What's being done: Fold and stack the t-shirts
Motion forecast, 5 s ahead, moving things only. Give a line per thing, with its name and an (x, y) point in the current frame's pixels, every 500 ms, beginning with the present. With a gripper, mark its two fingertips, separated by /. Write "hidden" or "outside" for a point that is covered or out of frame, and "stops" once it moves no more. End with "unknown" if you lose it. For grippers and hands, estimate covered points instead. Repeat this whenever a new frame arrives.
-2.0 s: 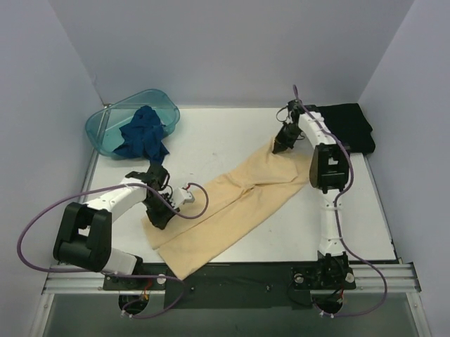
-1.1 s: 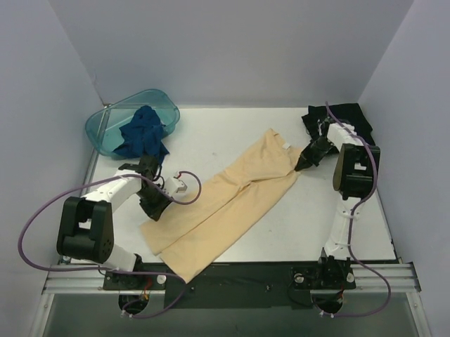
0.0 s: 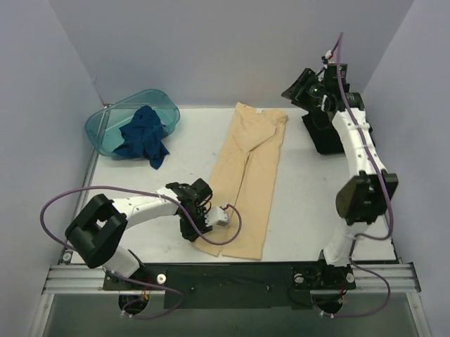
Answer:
tan t-shirt: (245, 184) (246, 185) (246, 185) (251, 187) (252, 190) (253, 186) (255, 165) (255, 161) stops
robot's left gripper: (193, 236)/(194, 241) (199, 238)/(196, 247) (188, 232)/(182, 245) (207, 240)/(194, 256) (217, 249)/(204, 260) (224, 242)/(224, 242) (228, 173)/(228, 173) (228, 163)/(228, 163) (226, 157)/(229, 165) (214, 145)/(218, 150) (229, 167)/(230, 169)
robot's right gripper: (283, 96)/(292, 102) (282, 225)/(294, 231) (261, 250)/(268, 253) (276, 250)/(278, 251) (277, 256)/(285, 260) (275, 242)/(277, 243) (281, 185)/(283, 186) (283, 170)/(284, 171) (282, 163)/(288, 168) (280, 162)/(281, 162) (262, 170)/(263, 170)

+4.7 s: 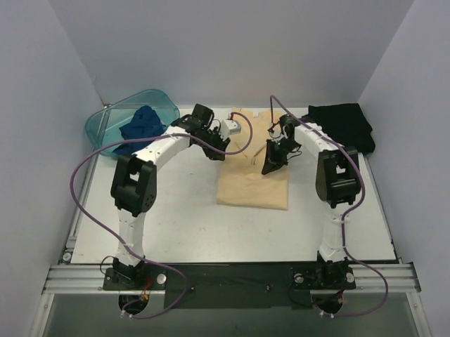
tan t-shirt: (255, 161) (255, 160) (255, 159) (254, 163) (252, 174) (241, 204) (241, 194) (241, 183) (243, 180) (243, 180) (245, 176)
robot's left gripper: (224, 157)/(225, 159) (226, 160)/(228, 163) (223, 150)/(227, 157) (223, 190)/(222, 202) (221, 200)/(221, 200) (203, 233)/(203, 233) (206, 183)/(206, 183) (214, 160)/(214, 160) (211, 143)/(219, 147) (220, 160)/(222, 161) (218, 155)/(222, 157)
robot's right gripper: (262, 173)/(264, 173) (265, 166)/(267, 167) (285, 162)/(297, 168) (276, 202)/(288, 210) (279, 209)/(280, 210) (274, 247)/(276, 248) (269, 194)/(270, 195) (270, 168)/(272, 169) (280, 152)/(286, 158) (266, 162)/(268, 163) (269, 160)/(270, 161)

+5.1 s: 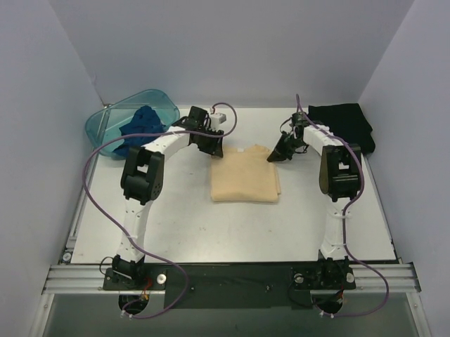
robot's left gripper: (216, 153)/(222, 155) (206, 149)/(215, 151) (203, 168)/(214, 168) (234, 185)/(234, 185) (217, 193)/(217, 193) (232, 187)/(233, 187) (207, 180)/(207, 180) (213, 181)/(213, 181) (212, 180)/(213, 181) (206, 171)/(220, 172) (213, 179)/(216, 179)
robot's right gripper: (268, 159)/(270, 161) (272, 147)/(280, 152) (271, 175)/(285, 181) (260, 173)/(261, 173) (267, 197)/(268, 198) (238, 174)/(239, 174) (230, 195)/(231, 196) (228, 190)/(229, 191) (228, 190)/(233, 193) (266, 167)/(288, 173) (258, 176)/(271, 181)

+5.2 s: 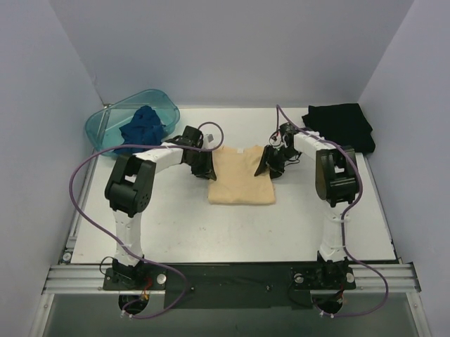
tan t-shirt: (242, 176) (254, 166) (297, 150) (320, 137) (331, 128) (337, 128) (342, 128) stops
robot's left gripper: (213, 179)/(216, 179) (202, 166)/(213, 166) (196, 162)/(208, 164) (195, 162)/(207, 164) (194, 162)/(206, 164) (193, 166)/(205, 168) (192, 166)/(205, 169) (195, 167)/(207, 171) (183, 151)/(196, 158) (150, 188)/(166, 192) (136, 193)/(154, 193)
robot's right gripper: (255, 176)/(262, 180) (265, 163)/(268, 163) (312, 136)/(315, 134) (332, 115)/(335, 113) (341, 107)/(344, 106) (356, 111)/(359, 110) (361, 120)/(375, 117) (352, 111)/(378, 107) (307, 125)/(336, 123) (290, 197)/(315, 198) (299, 196)/(325, 200)

